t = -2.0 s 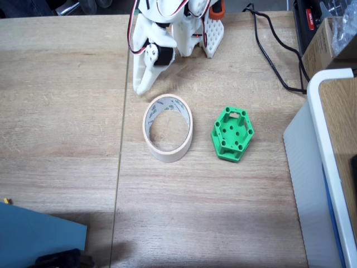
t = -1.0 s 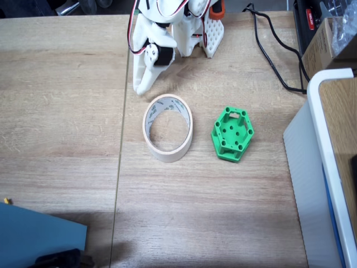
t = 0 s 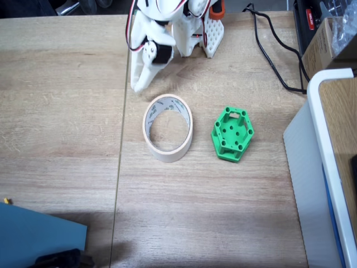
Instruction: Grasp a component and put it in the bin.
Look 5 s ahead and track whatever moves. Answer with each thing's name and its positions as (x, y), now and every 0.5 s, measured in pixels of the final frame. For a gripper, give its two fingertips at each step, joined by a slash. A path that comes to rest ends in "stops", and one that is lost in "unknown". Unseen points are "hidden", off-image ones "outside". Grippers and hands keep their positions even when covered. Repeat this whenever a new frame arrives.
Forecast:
gripper: (129, 87)/(129, 87) (137, 83)/(137, 83) (172, 119)/(172, 119) (199, 125)/(208, 128) (220, 106)/(231, 111) (222, 101)/(233, 108) (219, 96)/(228, 103) (218, 97)/(229, 102) (209, 117)/(220, 122) (207, 118)/(218, 123) (218, 117)/(229, 121)

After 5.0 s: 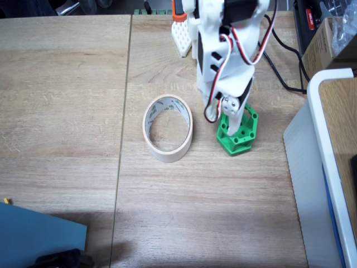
green hexagonal component: (237, 129) (239, 127) (239, 127) (239, 127) (239, 127) (238, 127) (235, 127) (237, 132) (247, 127) (212, 131) (191, 119)
gripper: (218, 117)/(229, 121) (223, 116)/(235, 119) (225, 117)/(237, 120) (223, 114)/(234, 117) (220, 110)/(231, 114) (218, 110)/(228, 113) (219, 112)/(221, 113) (222, 115)/(222, 115) (229, 116)/(229, 116) (197, 112)/(197, 112) (185, 107)/(185, 107)

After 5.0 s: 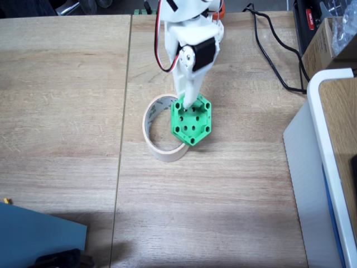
green hexagonal component: (191, 119) (187, 117) (174, 114) (165, 102) (166, 102) (167, 103) (167, 108) (167, 122) stops
gripper: (185, 107)/(185, 107) (179, 105)/(179, 105) (170, 102)/(170, 102) (169, 100)/(169, 100) (171, 99)/(171, 99) (170, 102)/(170, 102) (169, 106)/(169, 106) (169, 109)/(169, 109) (168, 110)/(174, 117) (165, 112)/(171, 120) (133, 90)/(137, 97)

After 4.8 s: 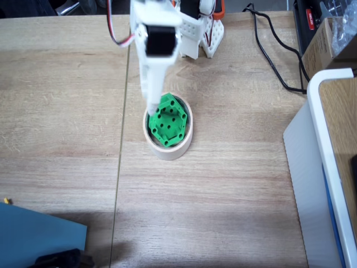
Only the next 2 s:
gripper: (150, 104)/(156, 112) (114, 68)/(114, 70) (130, 69)/(130, 69) (142, 79)/(142, 79) (144, 79)/(144, 79)

